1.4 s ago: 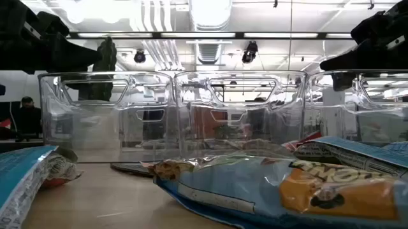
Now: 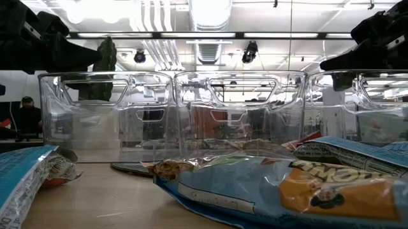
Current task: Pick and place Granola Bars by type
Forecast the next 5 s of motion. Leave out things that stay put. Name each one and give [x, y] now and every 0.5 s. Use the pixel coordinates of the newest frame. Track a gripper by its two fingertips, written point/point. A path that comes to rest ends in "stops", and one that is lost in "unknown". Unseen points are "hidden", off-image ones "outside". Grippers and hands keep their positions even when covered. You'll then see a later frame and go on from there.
robot's left gripper: [103, 62]/[103, 62] [103, 62]/[103, 62] [103, 62]/[103, 62] [103, 62]/[103, 62] [106, 47]/[106, 47] [109, 32]/[109, 32] outside outside outside outside outside
robot's right gripper: [318, 80]/[317, 80] [317, 80]/[317, 80] [317, 79]/[317, 79] [316, 70]/[316, 70] [312, 61]/[312, 62] [309, 52]/[309, 52] outside outside outside outside outside

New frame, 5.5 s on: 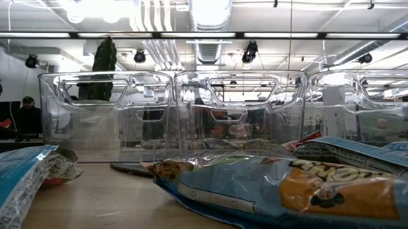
robot's right gripper: outside [247, 1]/[252, 9] [263, 21]/[270, 26] [258, 53]/[263, 56] [262, 96]/[266, 97] [261, 121]/[265, 123] [262, 135]/[266, 136] [258, 143]/[262, 143] [250, 125]/[254, 126] [234, 97]/[238, 99] [246, 125]/[248, 125]

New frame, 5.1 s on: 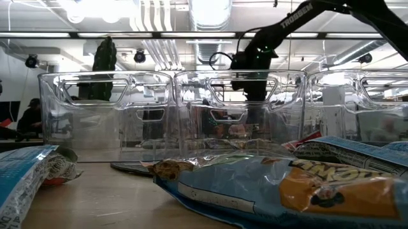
blue and red granola bar: [250, 145] [250, 145] [250, 145] [250, 145] [250, 145] [250, 145] [249, 142] [247, 130] [238, 82] [219, 41] [188, 27]
robot's right gripper: [249, 126]/[250, 126] [251, 130]/[250, 130] [255, 143]/[253, 142] [254, 145]/[251, 144] [255, 155]/[253, 153] [254, 157]/[252, 155] [254, 155]/[253, 154] [253, 137]/[253, 137] [236, 92]/[236, 92] [218, 55]/[218, 56] [187, 38]/[187, 39]

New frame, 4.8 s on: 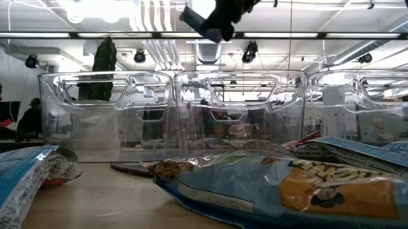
blue and red granola bar: [201, 26] [169, 29] [147, 59] [147, 78] [146, 83] [136, 111] [124, 146] stops
robot's right gripper: [200, 41]/[200, 42] [167, 44]/[167, 45] [146, 74]/[146, 75] [145, 94]/[146, 95] [144, 94]/[145, 96] [143, 92]/[147, 97] [163, 16]/[164, 21] outside outside outside outside

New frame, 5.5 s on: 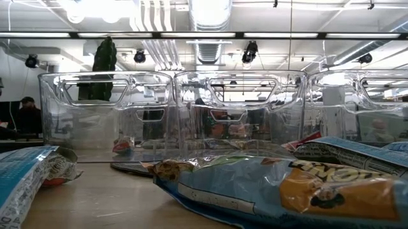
blue and red granola bar: [209, 145] [209, 145] [209, 145] [209, 145] [209, 145] [209, 145] [209, 145] [209, 145] [208, 142] [196, 112] [169, 52]
robot's left gripper: outside [191, 16]/[192, 12] [190, 48]/[195, 45] [186, 64]/[193, 65] [196, 103]/[203, 102] [200, 130]/[208, 130] [198, 141]/[207, 141] [198, 146]/[207, 147] [199, 145]/[201, 145] [194, 111]/[195, 111] [178, 49]/[178, 49]

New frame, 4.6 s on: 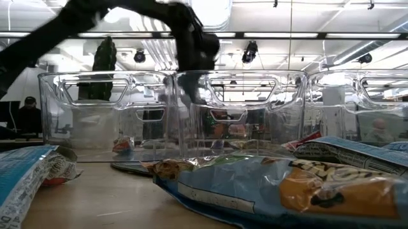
blue and red granola bar: [194, 104] [163, 39] [143, 49] [137, 65] [142, 84] [149, 96] [149, 136] [149, 146] stops
robot's left gripper: [190, 99]/[191, 99] [176, 39]/[176, 39] [157, 40]/[157, 40] [157, 74]/[158, 74] [165, 91]/[166, 91] [164, 100]/[165, 100] [165, 101]/[172, 98] [174, 49]/[177, 47] outside outside outside

